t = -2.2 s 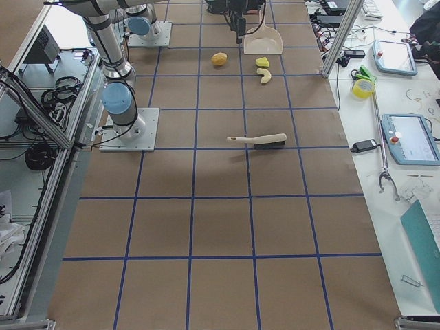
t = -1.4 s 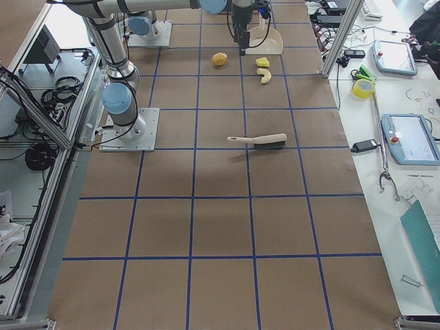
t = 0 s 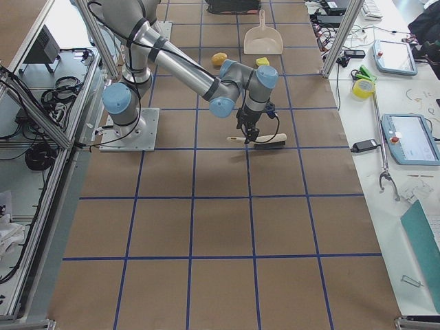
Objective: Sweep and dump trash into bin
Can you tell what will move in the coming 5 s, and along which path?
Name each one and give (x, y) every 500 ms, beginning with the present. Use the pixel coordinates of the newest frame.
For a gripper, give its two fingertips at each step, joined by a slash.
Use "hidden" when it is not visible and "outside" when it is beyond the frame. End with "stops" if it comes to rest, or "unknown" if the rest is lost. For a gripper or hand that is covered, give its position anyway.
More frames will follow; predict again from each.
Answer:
beige hand brush: (260, 141) (260, 141) (260, 140) (262, 135) (265, 115) (265, 90) (265, 77) (264, 74) (263, 70) stops
robot's left gripper: outside (236, 0)/(251, 2) (241, 2)/(257, 3) (247, 6)/(261, 5) (255, 12)/(269, 10) (258, 17)/(273, 15) (258, 17)/(272, 15) (257, 20)/(270, 19) (257, 21)/(269, 20) (261, 21)/(266, 21) (261, 20)/(266, 19)
robot's right gripper: (238, 130)/(245, 144) (230, 136)/(236, 150) (231, 140)/(234, 147) (233, 139)/(235, 144) (238, 113)/(238, 117) (239, 84)/(239, 87) (239, 74)/(238, 76) (237, 67)/(237, 70) (238, 66)/(237, 69) (239, 66)/(239, 69) (235, 71)/(235, 73)

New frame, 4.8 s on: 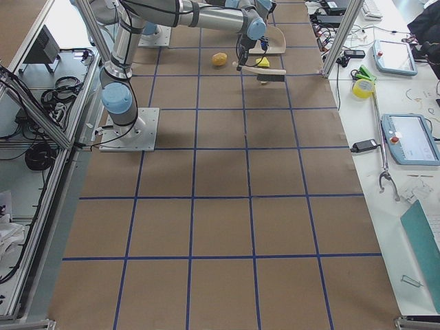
beige hand brush: (262, 72) (259, 72) (256, 71) (253, 70) (257, 61) (260, 53) (260, 49) (259, 44) (246, 46) (225, 52) (211, 57)
beige dustpan: (266, 38) (266, 38) (265, 39) (265, 40) (265, 40) (265, 40) (265, 40) (265, 39) (259, 39) (247, 39) (237, 39)
yellow sponge piece: (263, 62) (263, 60) (263, 59) (263, 57) (266, 49) (268, 40) (265, 39) (262, 38) (257, 37) (244, 37) (234, 37)
pale curved food scrap: (265, 76) (265, 72) (266, 69) (266, 65) (269, 56) (272, 47) (271, 46) (269, 44) (263, 44) (251, 44) (242, 45)
robot's left gripper: (262, 20)/(267, 20) (261, 19)/(266, 19) (261, 22)/(266, 21) (261, 22)/(266, 22) (261, 22)/(266, 21) (261, 22)/(266, 21) (261, 22)/(266, 21) (261, 21)/(266, 21) (258, 19)/(263, 19) (245, 20)/(250, 21) (232, 19)/(238, 19)
robot's right gripper: (238, 69)/(238, 71) (233, 73)/(233, 75) (230, 70)/(230, 73) (231, 66)/(230, 69) (234, 58)/(234, 61) (239, 50)/(238, 53) (241, 45)/(241, 48) (237, 42)/(237, 45) (221, 39)/(221, 42) (198, 47)/(197, 50) (182, 49)/(180, 51)

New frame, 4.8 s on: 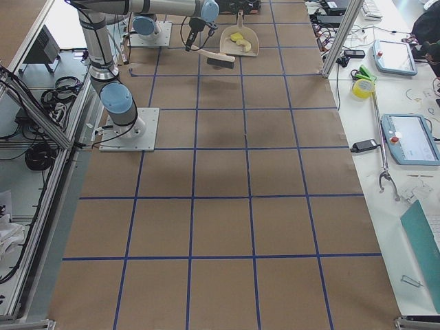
beige hand brush: (213, 56) (207, 59) (202, 61) (203, 59) (207, 56) (211, 52) (216, 46) (220, 43) (224, 40) (225, 46) (226, 55)
beige dustpan: (239, 39) (233, 39) (226, 40) (224, 41) (223, 42) (223, 43) (223, 43) (223, 43) (224, 43) (225, 42) (227, 40)
orange potato-like lump: (219, 59) (219, 59) (219, 59) (220, 56) (220, 54) (221, 51) (223, 47) (227, 49) (230, 51) (227, 60) (222, 72)
yellow sponge piece: (236, 37) (231, 38) (225, 38) stops
pale curved food scrap: (244, 45) (238, 45) (232, 46) (230, 47) (229, 48) (230, 48) (233, 45) stops
robot's left gripper: (237, 19)/(242, 20) (227, 19)/(232, 19) (225, 20)/(230, 20) (223, 22)/(228, 22) (223, 24)/(228, 25) (223, 24)/(228, 24) (224, 24)/(229, 24) (224, 24)/(229, 24) (225, 23)/(230, 23) (225, 26)/(230, 26) (227, 22)/(232, 23)
robot's right gripper: (188, 48)/(187, 51) (179, 51)/(177, 53) (178, 52)/(176, 54) (178, 52)/(176, 55) (183, 51)/(181, 54) (190, 46)/(188, 48) (194, 42)/(193, 45) (195, 40)/(194, 43) (198, 38)/(198, 41) (205, 41)/(205, 44) (208, 48)/(208, 52)

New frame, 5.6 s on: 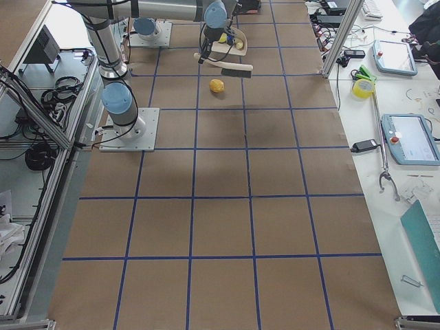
beige hand brush: (226, 67) (219, 75) (212, 84) (208, 88) (213, 79) (218, 71) (222, 62) (226, 53) (229, 46) (231, 44) (233, 42)
orange potato-like lump: (217, 86) (216, 86) (216, 87) (216, 85) (220, 76) (223, 66) (221, 59) (218, 51) (216, 46) stops
robot's right gripper: (200, 61)/(199, 64) (185, 75)/(183, 77) (180, 82)/(178, 84) (184, 79)/(183, 82) (190, 73)/(188, 75) (195, 63)/(194, 66) (198, 55)/(197, 58) (204, 45)/(203, 48) (206, 40)/(206, 43) (207, 36)/(207, 39) (209, 38)/(208, 41)

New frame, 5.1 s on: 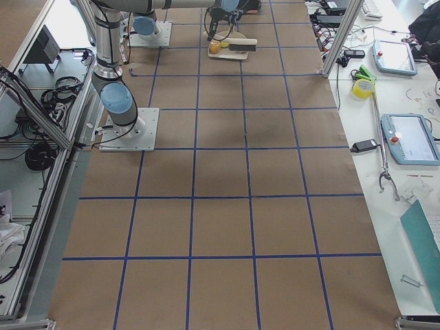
beige hand brush: (234, 42) (250, 65) (267, 88) (274, 109) (273, 127) (270, 136) (267, 139) stops
beige dustpan: (228, 43) (233, 33) (237, 24) hidden hidden hidden hidden hidden hidden hidden hidden
orange potato-like lump: (214, 48) (219, 38) (224, 27) hidden hidden hidden hidden hidden hidden hidden hidden
robot's left gripper: (230, 26)/(235, 26) (230, 24)/(235, 24) (233, 17)/(238, 17) (238, 2)/(243, 2) outside outside outside outside outside outside outside
robot's right gripper: (209, 38)/(209, 41) (220, 53)/(220, 57) (237, 85)/(238, 88) (250, 110)/(251, 114) (248, 126)/(248, 131) (240, 135)/(240, 139) (239, 136)/(239, 140) (239, 136)/(240, 141) (241, 136)/(242, 142) (243, 131)/(244, 144) (252, 119)/(254, 132)

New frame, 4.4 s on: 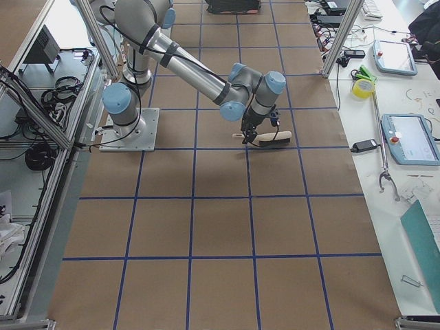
robot's right gripper: (242, 132)/(243, 144) (249, 125)/(251, 137) (256, 92)/(258, 106) (249, 58)/(250, 70) (235, 40)/(237, 53) (226, 38)/(228, 51) (226, 36)/(228, 50) (235, 35)/(237, 48) stops

